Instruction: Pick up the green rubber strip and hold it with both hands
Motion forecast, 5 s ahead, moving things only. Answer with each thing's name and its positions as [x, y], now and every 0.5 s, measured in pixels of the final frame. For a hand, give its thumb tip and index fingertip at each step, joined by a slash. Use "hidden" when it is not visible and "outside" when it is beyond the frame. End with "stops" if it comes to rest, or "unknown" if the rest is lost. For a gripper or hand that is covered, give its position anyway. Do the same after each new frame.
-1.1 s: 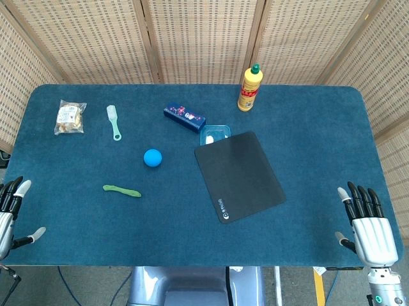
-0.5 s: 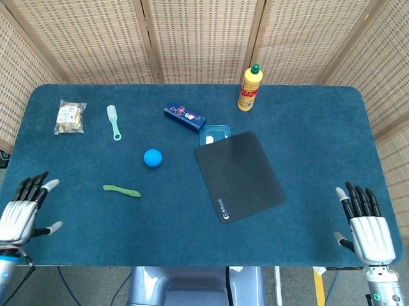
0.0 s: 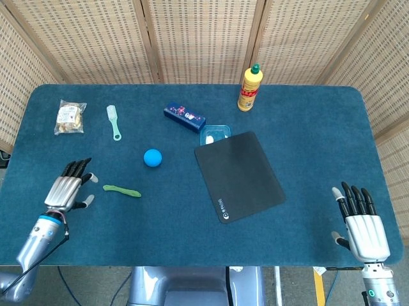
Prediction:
green rubber strip: [122, 191] [122, 191] [122, 191] [122, 191] [122, 191] [122, 190] [123, 189] [132, 185] [162, 179] [197, 176] [216, 178]
left robot hand: [93, 196]/[97, 181] [102, 195]/[105, 184] [106, 194]/[109, 184] [109, 193]/[111, 184] [111, 191]/[111, 185] [110, 190]/[111, 184] [110, 189]/[111, 183] [118, 184]/[119, 178] [146, 179]/[148, 173] [180, 175]/[181, 169] [200, 176]/[201, 170]
right robot hand: [332, 232]/[333, 188] [332, 232]/[332, 188] [334, 232]/[335, 187] [335, 231]/[337, 186] [336, 230]/[338, 185] [336, 230]/[338, 185] [336, 230]/[338, 185] [333, 228]/[334, 184] [313, 217]/[310, 177] [283, 203]/[275, 171] [252, 194]/[243, 169]

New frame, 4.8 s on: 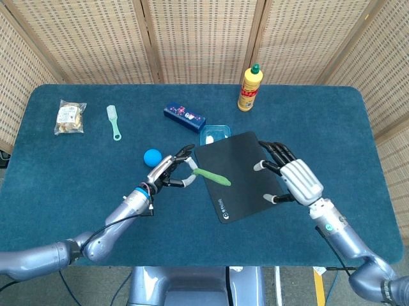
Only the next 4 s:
green rubber strip: [212, 177] [222, 180] [224, 181] [226, 178] [227, 174] [227, 174] [226, 174] [226, 174] [228, 168]
left robot hand: [195, 175]/[196, 168] [206, 178]/[208, 173] [208, 181]/[210, 175] [210, 183]/[211, 177] [212, 184]/[212, 178] [212, 185]/[213, 178] [212, 184]/[212, 178] [209, 183]/[210, 177] [198, 175]/[199, 171]
right robot hand: [264, 196]/[254, 169] [235, 193]/[226, 168] [233, 190]/[224, 167] [231, 184]/[223, 165] [229, 179]/[222, 166] [227, 179]/[223, 170] [228, 178]/[224, 171] [229, 177]/[227, 170] [235, 171]/[233, 164]

